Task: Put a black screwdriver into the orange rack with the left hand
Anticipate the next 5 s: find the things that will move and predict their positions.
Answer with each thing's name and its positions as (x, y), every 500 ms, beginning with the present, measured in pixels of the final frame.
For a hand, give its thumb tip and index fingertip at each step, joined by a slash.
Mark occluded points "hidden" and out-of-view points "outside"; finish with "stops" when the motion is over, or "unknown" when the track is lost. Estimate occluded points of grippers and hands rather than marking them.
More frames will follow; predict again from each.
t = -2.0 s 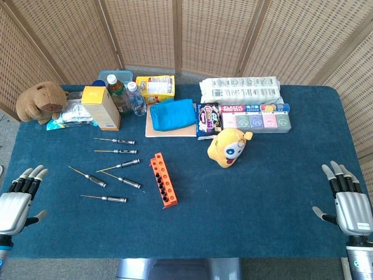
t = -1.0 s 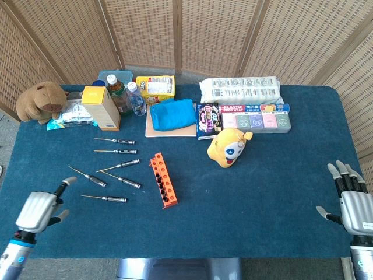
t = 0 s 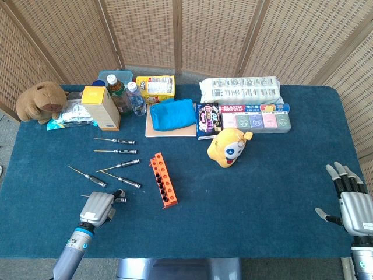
black screwdriver: (108, 198) (108, 198) (108, 198) (108, 198) (108, 198) (108, 198) (109, 198) (110, 195) (109, 193) (115, 185) (124, 178)
left robot hand: (114, 210)/(124, 194) (117, 208)/(125, 194) (117, 206)/(125, 195) (118, 205)/(125, 196) (119, 204)/(126, 196) (120, 203)/(126, 196) (120, 204)/(125, 199) (118, 202)/(122, 198) (113, 197)/(118, 192) (115, 190)/(121, 184) (118, 182)/(124, 176)

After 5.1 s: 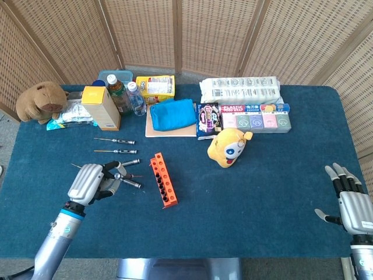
black screwdriver: (126, 176) (135, 176) (142, 181) (150, 192) (155, 197) (161, 194) (164, 192) (163, 192) (164, 191) (171, 191) (171, 191)
left robot hand: (119, 181)/(125, 174) (125, 181)/(132, 175) (132, 186)/(139, 180) (141, 195)/(148, 189) (147, 198)/(155, 194) (153, 195)/(161, 191) (156, 192)/(164, 188) (156, 191)/(164, 188) (158, 190)/(166, 186) (166, 191)/(175, 188) (167, 190)/(175, 187)
right robot hand: (316, 210)/(326, 167) (315, 210)/(326, 167) (314, 211)/(323, 167) (314, 210)/(324, 167) (315, 210)/(325, 167) (320, 208)/(332, 165) (325, 206)/(339, 163) (327, 206)/(341, 163) stops

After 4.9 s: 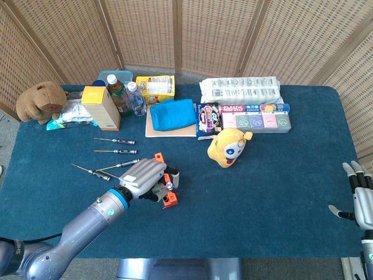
black screwdriver: (172, 191) (169, 191) (168, 193) (168, 194) (168, 194) (168, 196) (168, 197) (167, 198) (168, 199) stops
left robot hand: (167, 190)/(176, 187) (164, 191)/(173, 187) (162, 192)/(171, 189) (162, 193)/(171, 190) (163, 194)/(172, 190) (163, 196)/(171, 192) (162, 197)/(170, 193) (161, 198)/(170, 194) (163, 199)/(171, 195) (166, 198)/(174, 195) (165, 199)/(175, 191)

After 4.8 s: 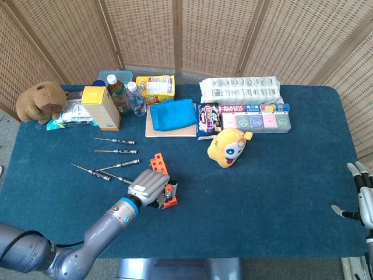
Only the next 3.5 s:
left robot hand: (166, 198)/(174, 195) (165, 200)/(178, 185) (167, 199)/(183, 175) (175, 192)/(191, 166) (181, 189)/(196, 164) (178, 191)/(193, 166) (167, 189)/(184, 156) (154, 185)/(174, 143)

